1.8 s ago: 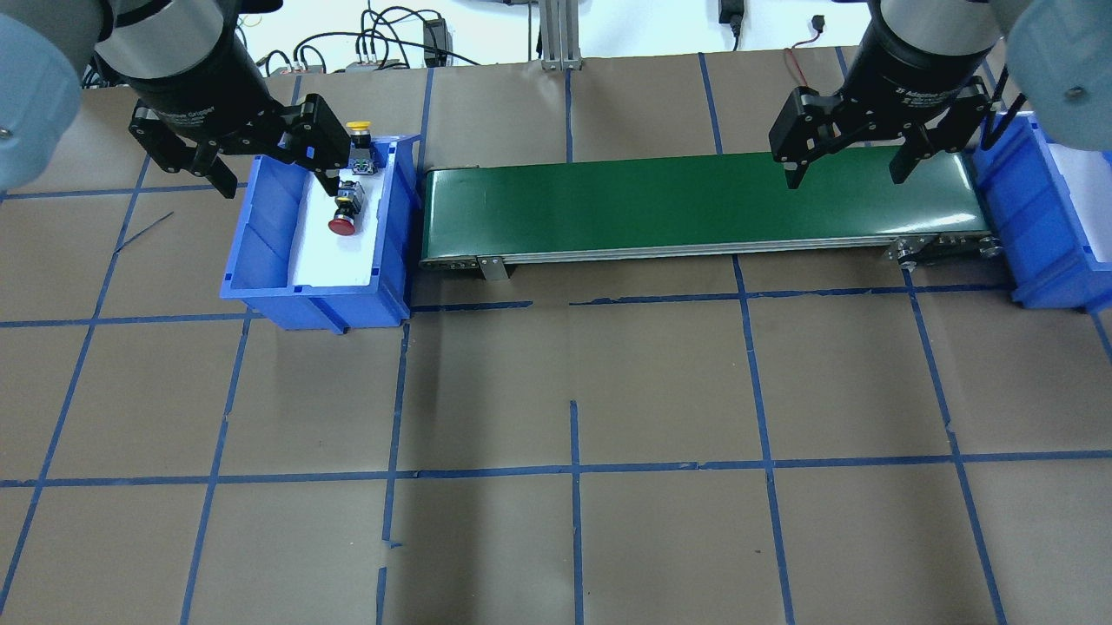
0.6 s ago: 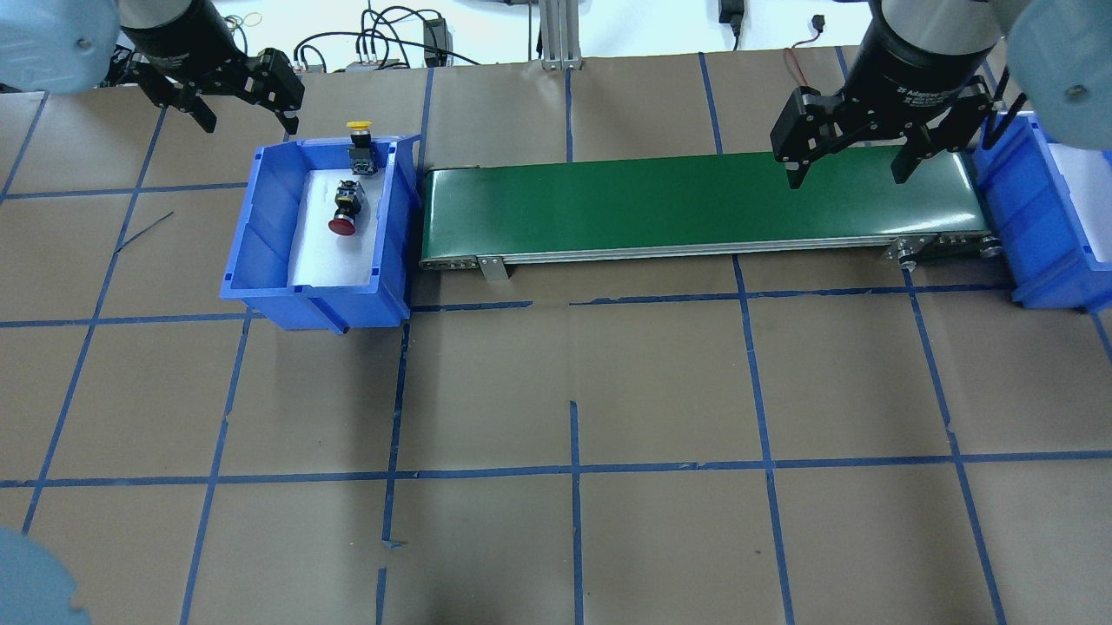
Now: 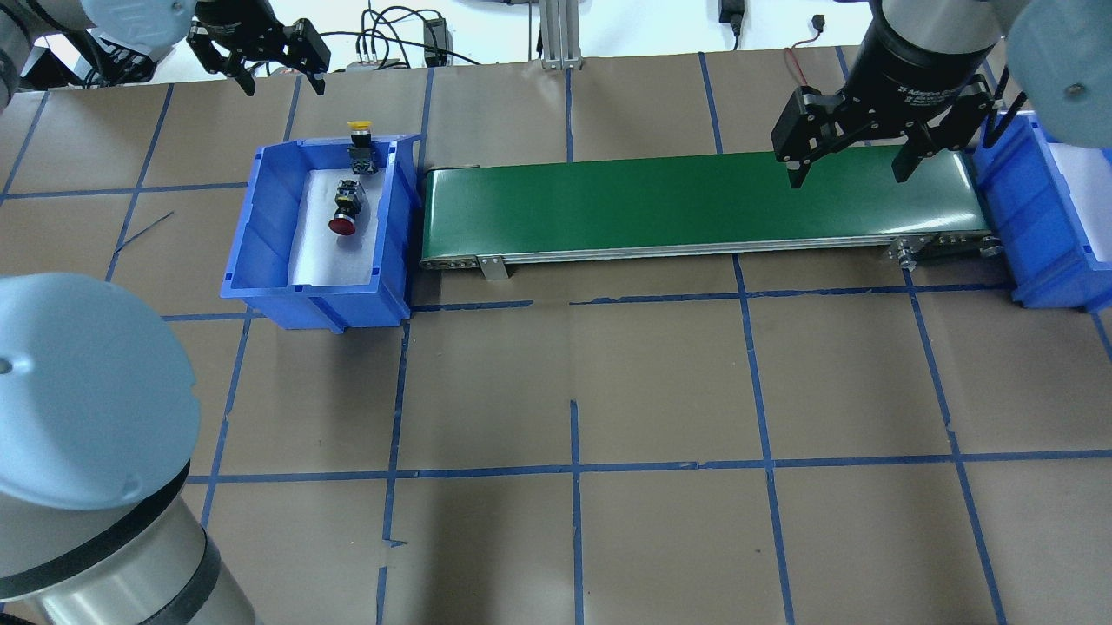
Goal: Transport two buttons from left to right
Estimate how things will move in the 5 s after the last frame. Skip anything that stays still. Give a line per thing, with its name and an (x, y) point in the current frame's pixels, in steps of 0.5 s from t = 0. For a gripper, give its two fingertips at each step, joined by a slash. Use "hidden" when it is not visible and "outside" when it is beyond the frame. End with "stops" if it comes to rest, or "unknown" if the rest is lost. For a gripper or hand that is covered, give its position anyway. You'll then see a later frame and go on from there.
robot's left gripper: (255, 90)/(319, 89) (272, 111)/(333, 102) (278, 138)/(340, 128) (287, 135)/(348, 129) (296, 135)/(354, 132) (302, 126)/(358, 123) (316, 123)/(370, 120) (326, 127)/(379, 125) (330, 129)/(380, 127) (342, 127)/(372, 126) (336, 113)/(362, 113)

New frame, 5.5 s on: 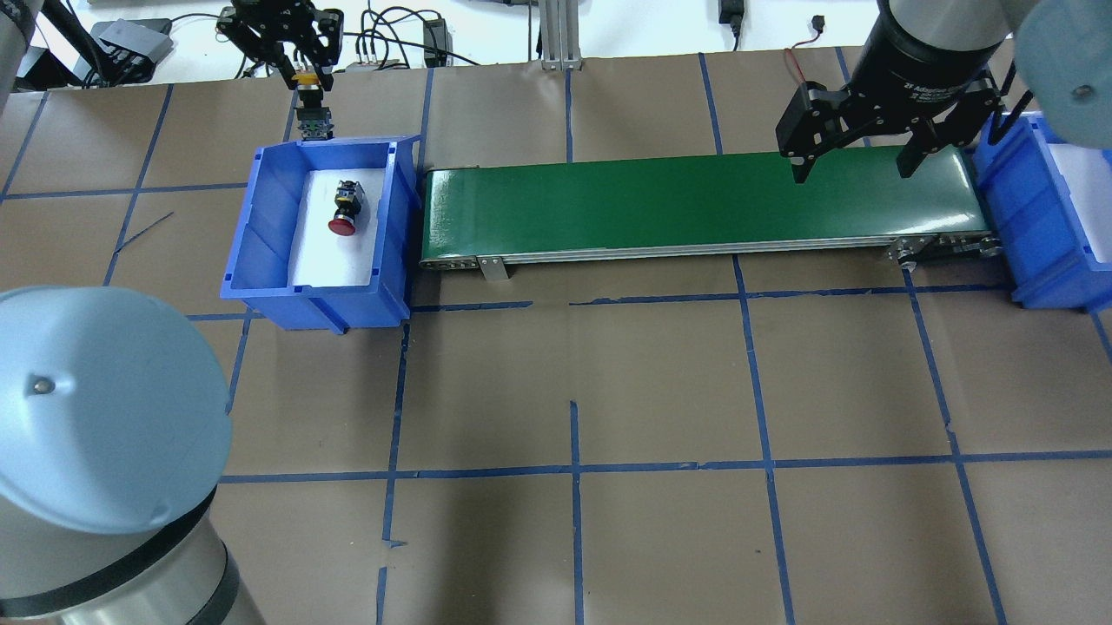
yellow push button: (311, 106) (378, 103) (470, 133) (499, 149) (506, 148) (502, 152) (497, 150) (493, 150) (488, 155) (487, 167) (488, 176)
robot's left gripper: (297, 85)/(328, 85) (362, 75)/(395, 75) (459, 114)/(489, 113) (487, 130)/(515, 129) (493, 129)/(521, 128) (487, 132)/(514, 131) (479, 126)/(506, 125) (476, 129)/(504, 128) (469, 131)/(498, 131) (469, 144)/(498, 144) (470, 153)/(498, 152)

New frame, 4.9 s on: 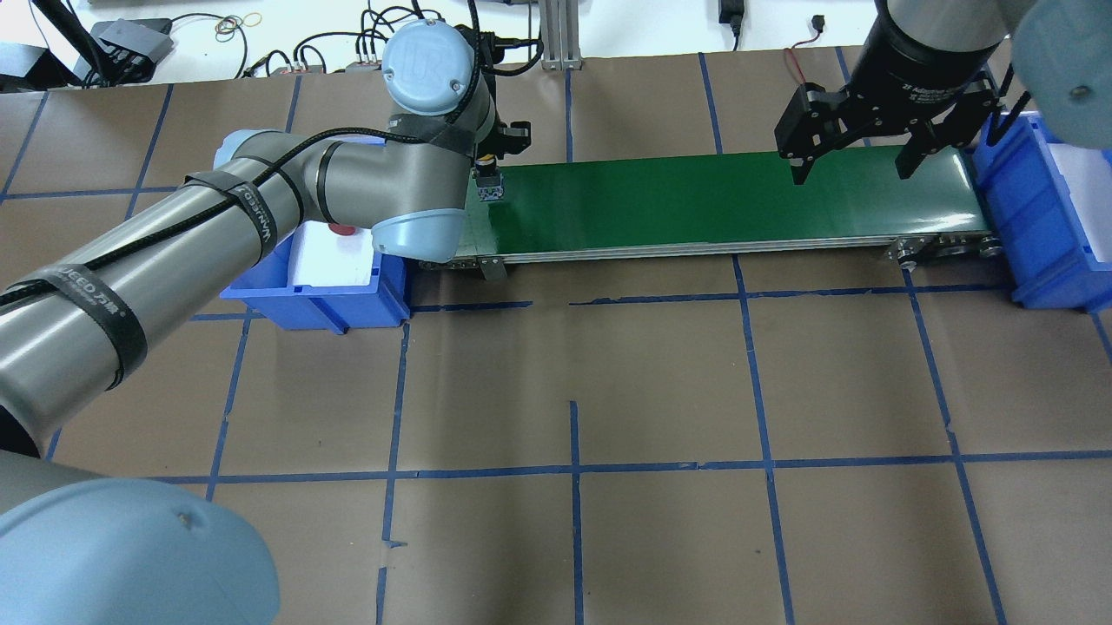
yellow push button: (488, 175) (488, 179) (491, 180) (501, 182) (510, 182) (521, 181) (530, 181) (542, 181) (552, 181) (562, 179) (573, 179)
robot's left gripper: (470, 152)/(498, 151) (470, 154)/(498, 153) (466, 153)/(502, 153) (450, 146)/(513, 145) (344, 131)/(415, 134) (251, 148)/(321, 157) (267, 177)/(328, 186) (289, 183)/(344, 187) (310, 191)/(349, 192) (323, 211)/(360, 211) (325, 218)/(362, 218)

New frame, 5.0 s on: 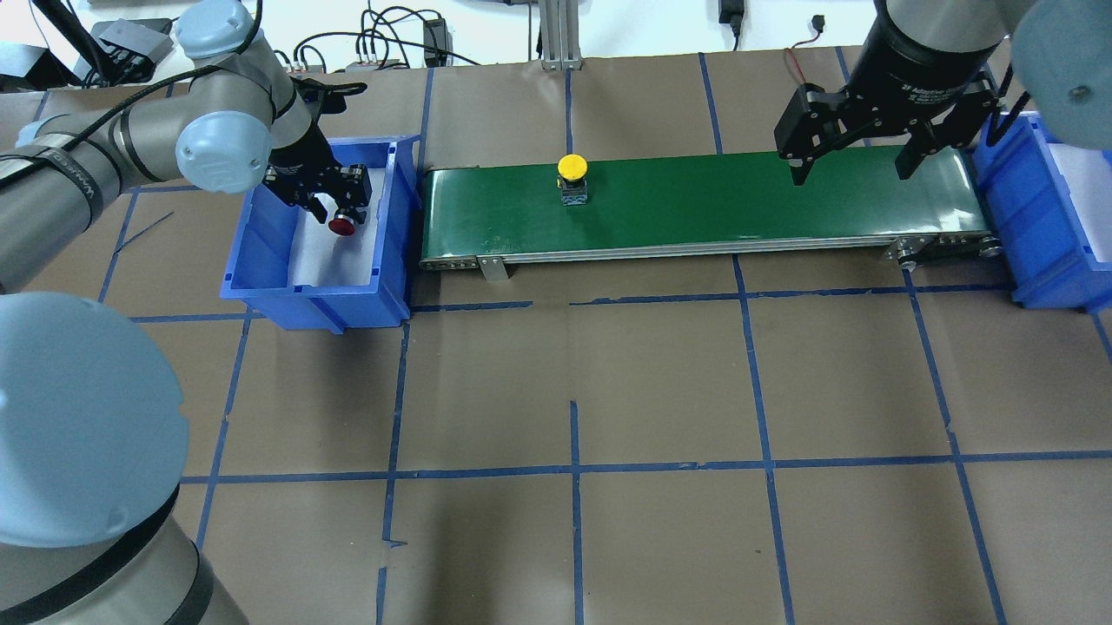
yellow push button: (573, 179) (583, 179) (593, 179) (602, 177) (612, 177) (622, 177) (632, 177) (641, 175) (651, 175) (661, 175) (670, 175)
red push button: (346, 207) (346, 207) (347, 206) (336, 186) (356, 172) (378, 159) (404, 150) (452, 165) (463, 174) (474, 183) (484, 187)
robot's left gripper: (325, 218)/(362, 218) (328, 215)/(363, 216) (334, 214)/(358, 214) (327, 193)/(346, 193) (302, 169)/(323, 169) (320, 154)/(342, 154) (395, 155)/(417, 154) (443, 169)/(463, 168) (454, 181)/(474, 179) (446, 185)/(487, 180) (409, 164)/(472, 160)

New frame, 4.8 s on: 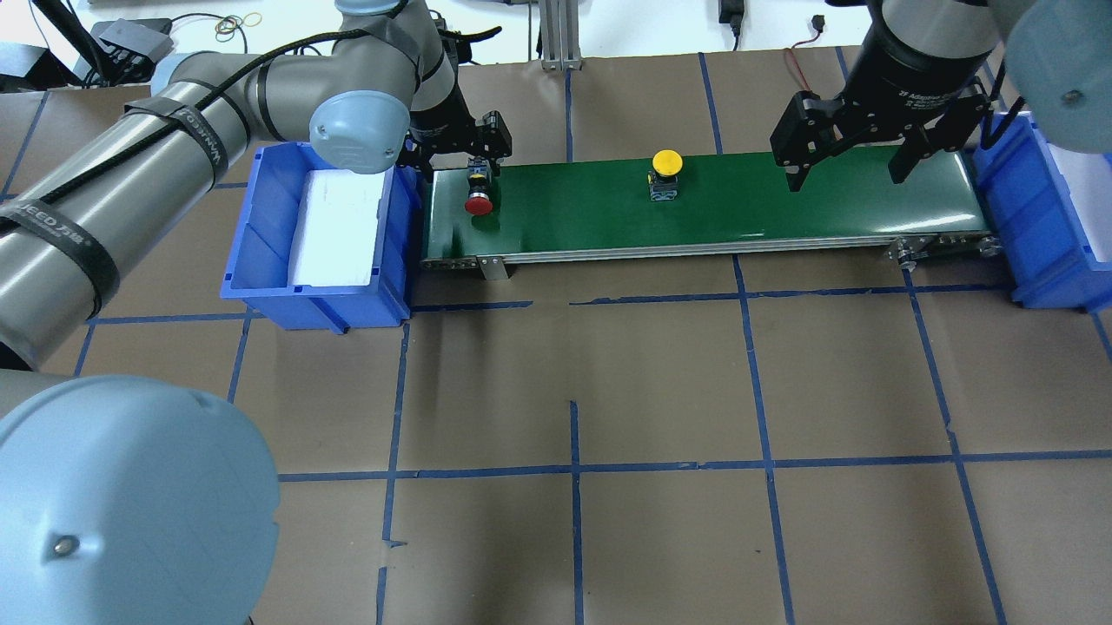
yellow push button: (665, 175) (675, 174) (684, 174) (692, 174) (703, 173) (711, 172) (721, 172) (731, 172) (740, 171) (749, 170) (760, 170)
red push button: (480, 187) (489, 186) (497, 186) (504, 185) (515, 184) (523, 184) (532, 184) (541, 184) (550, 183) (558, 182) (569, 182)
robot's left gripper: (433, 177)/(493, 171) (338, 152)/(405, 150) (224, 166)/(304, 165) (211, 183)/(292, 182) (223, 192)/(305, 192) stops
robot's right gripper: (796, 183)/(891, 175) (794, 191)/(888, 183) (819, 180)/(913, 171) (829, 148)/(914, 138) (849, 124)/(924, 117) (855, 127)/(926, 120) (850, 133)/(921, 128) (838, 132)/(909, 131) (831, 137)/(901, 135) (793, 134)/(862, 133) (752, 146)/(818, 144)

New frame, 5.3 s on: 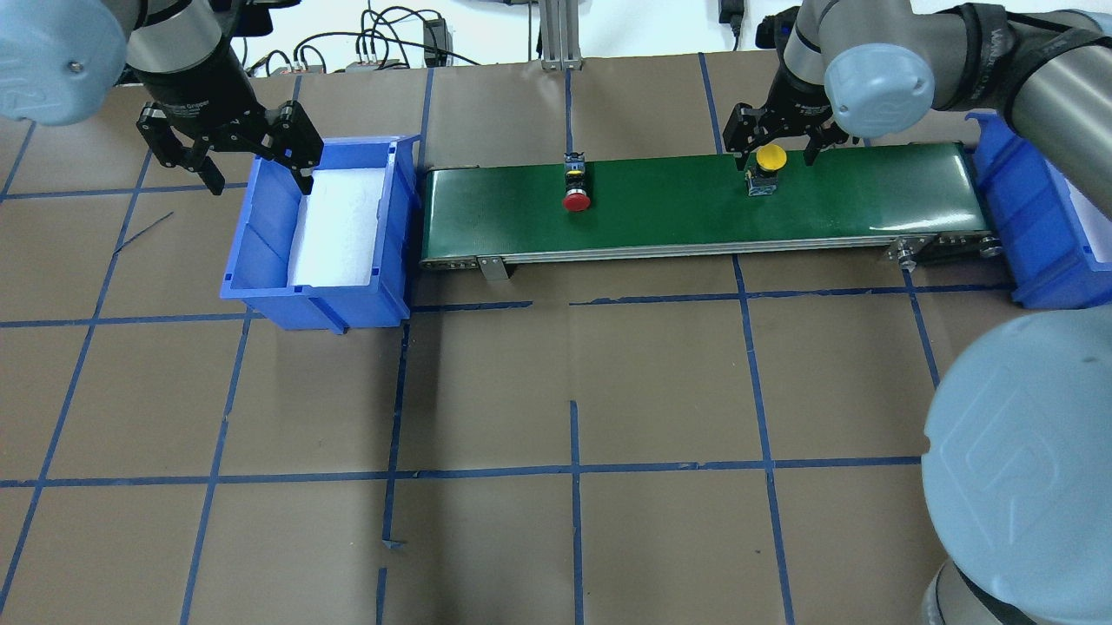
yellow push button: (766, 170) (775, 169) (796, 161) (892, 132) (1011, 127) (1101, 148) (1099, 196) (1107, 213) (1107, 210) (1106, 213) (1109, 220)
red push button: (575, 182) (585, 181) (595, 181) (604, 181) (614, 180) (624, 179) (634, 179) (644, 177) (652, 177) (662, 177) (667, 177)
robot's left gripper: (225, 190)/(307, 189) (224, 190)/(306, 189) (225, 191)/(306, 190) (225, 190)/(307, 190) (225, 189)/(307, 189) (226, 187)/(308, 187) (238, 193)/(320, 190) (256, 200)/(337, 191) (237, 194)/(318, 194) (227, 192)/(309, 194) (225, 191)/(306, 193)
robot's right gripper: (744, 163)/(807, 159) (748, 167)/(806, 163) (783, 163)/(811, 161) (873, 124)/(901, 123) (1035, 117)/(1068, 115) outside (1108, 196)/outside outside outside outside outside

